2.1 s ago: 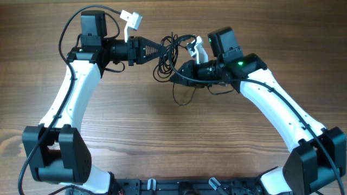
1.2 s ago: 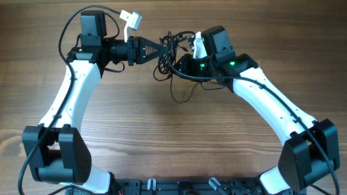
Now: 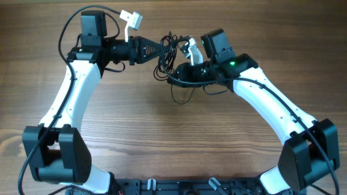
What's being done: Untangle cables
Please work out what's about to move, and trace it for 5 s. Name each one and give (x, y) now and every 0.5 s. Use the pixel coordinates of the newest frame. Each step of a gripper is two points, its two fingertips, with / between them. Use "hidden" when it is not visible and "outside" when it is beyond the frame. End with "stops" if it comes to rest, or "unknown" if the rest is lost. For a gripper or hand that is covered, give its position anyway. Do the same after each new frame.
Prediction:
tangled black cables: (171, 61) (170, 61) (170, 61) (170, 61) (171, 63) (173, 75) (175, 87) (177, 90) (180, 91) stops
robot's left gripper: (165, 49)/(165, 49) (165, 49)/(165, 49) (165, 49)/(165, 49) (165, 49)/(165, 49) (158, 46)/(158, 46) (150, 49)/(150, 49) (147, 66)/(170, 61) (143, 64)/(166, 59) (161, 69)/(181, 62) (161, 67)/(170, 61) (175, 69)/(189, 62)
robot's right gripper: (168, 81)/(174, 81) (169, 70)/(176, 70) (167, 64)/(174, 65) (179, 59)/(187, 60) (191, 67)/(198, 69) (198, 63)/(207, 66) (216, 56)/(228, 61) (211, 61)/(226, 66) (195, 66)/(209, 69) stops

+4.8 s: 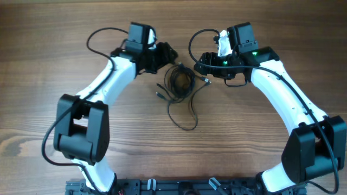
tangled black cables: (181, 91) (179, 88) (174, 81) (167, 77) (160, 74) (156, 73) (154, 78) (153, 83) (154, 73) (155, 60) (158, 54)
robot's left gripper: (166, 61)/(177, 55) (176, 74)/(187, 67) (156, 68)/(156, 68) (130, 48)/(131, 48) (129, 53)/(132, 51) (135, 80)/(137, 79) (145, 83)/(147, 82) (114, 82)/(131, 73) (124, 86)/(130, 84) (120, 50)/(120, 50) (139, 45)/(139, 45)
robot's right gripper: (195, 68)/(209, 71) (195, 69)/(210, 72) (195, 70)/(210, 73) (195, 69)/(210, 73) (195, 69)/(210, 72) (195, 70)/(210, 73) (195, 72)/(211, 75) (195, 71)/(211, 74) (195, 71)/(211, 74) (204, 58)/(217, 61) (194, 49)/(201, 50)

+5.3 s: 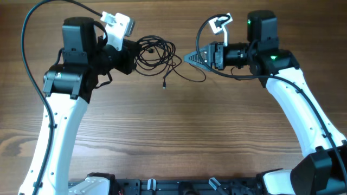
tangled black cables: (161, 57) (171, 65) (173, 70) (176, 76) (178, 78) (180, 78) (181, 77) (180, 75) (180, 75) (174, 71) (184, 81)
robot's left gripper: (139, 46)/(139, 46) (154, 52)/(154, 52) (159, 58)/(159, 58) (162, 62)/(162, 62) (157, 58)/(167, 69) (146, 65)/(154, 70) (147, 72)/(153, 73) (151, 77)/(155, 80) (156, 70)/(159, 72) (151, 68)/(151, 68) (117, 72)/(118, 71)
robot's right gripper: (185, 58)/(191, 55) (184, 59)/(191, 54) (182, 55)/(191, 47) (175, 67)/(179, 61) (178, 60)/(178, 59) (178, 60)/(178, 59) (178, 60)/(178, 59) (178, 58)/(178, 58) (176, 59)/(176, 59) (176, 59)/(176, 59) (184, 67)/(184, 67)

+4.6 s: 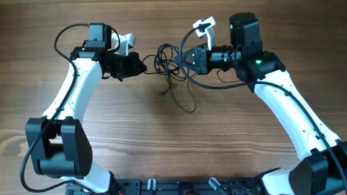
tangled black cables: (173, 70) (187, 83) (173, 74) (173, 76) (173, 75) (167, 71) (155, 74) (157, 77) (159, 77) stops
robot's left gripper: (144, 68)/(145, 68) (98, 74)/(99, 73) (121, 71)/(132, 67) (160, 66)/(166, 70) (164, 63)/(165, 64) (152, 24)/(152, 24) (128, 21)/(128, 21) (116, 62)/(117, 61) (130, 71)/(141, 63) (149, 54)/(149, 47) (148, 49)/(152, 36)
robot's right gripper: (176, 60)/(176, 60) (189, 65)/(189, 65) (176, 59)/(177, 59) (173, 64)/(173, 64) (173, 64)/(173, 64) (173, 67)/(173, 67) (160, 77)/(160, 77) (160, 68)/(160, 68) (160, 62)/(160, 62) (165, 62)/(165, 61) (164, 66)/(165, 65)

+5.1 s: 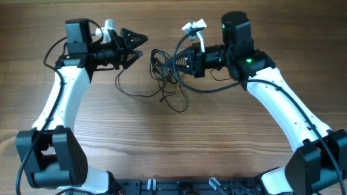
tangled black cables: (162, 78) (163, 78) (164, 78) (165, 77) (164, 77) (163, 77) (160, 80) (161, 85) (161, 85) (162, 85) (165, 88)
robot's left gripper: (142, 53)/(147, 40) (146, 71)/(153, 64) (146, 72)/(154, 66) (150, 74)/(157, 70) (154, 73)/(162, 69) (115, 72)/(121, 67) (100, 79)/(111, 68) (137, 64)/(142, 50) (160, 64)/(161, 51) (156, 60)/(156, 44) (164, 61)/(165, 52)
robot's right gripper: (167, 64)/(167, 64) (167, 64)/(167, 64) (167, 65)/(168, 64) (167, 65)/(168, 64) (168, 65)/(168, 65) (168, 67)/(168, 67) (169, 66)/(169, 66) (169, 73)/(169, 73) (168, 74)/(168, 73) (169, 73)/(170, 72) (172, 76)/(172, 76)

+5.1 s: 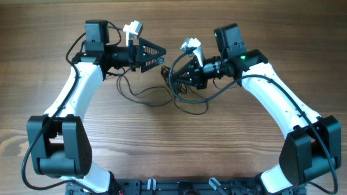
tangled black cables: (165, 88) (165, 92) (166, 93) (166, 94) (167, 94) (168, 94) (167, 92) (163, 87) (159, 81) (157, 76) (156, 72)
robot's left gripper: (163, 60)/(165, 52) (144, 67)/(155, 63) (164, 74)/(176, 77) (166, 76)/(173, 79) (153, 78)/(162, 90) (157, 78)/(160, 91) (165, 77)/(167, 88) (169, 88)/(169, 88) (157, 80)/(157, 81) (142, 60)/(142, 60) (145, 60)/(145, 60)
robot's right gripper: (173, 79)/(173, 79) (175, 84)/(175, 84) (173, 85)/(173, 85) (173, 86)/(173, 86) (173, 86)/(173, 86) (173, 85)/(174, 85) (173, 85)/(173, 85) (173, 83)/(173, 83) (168, 65)/(171, 62) (165, 72)/(169, 71) (162, 63)/(168, 66)

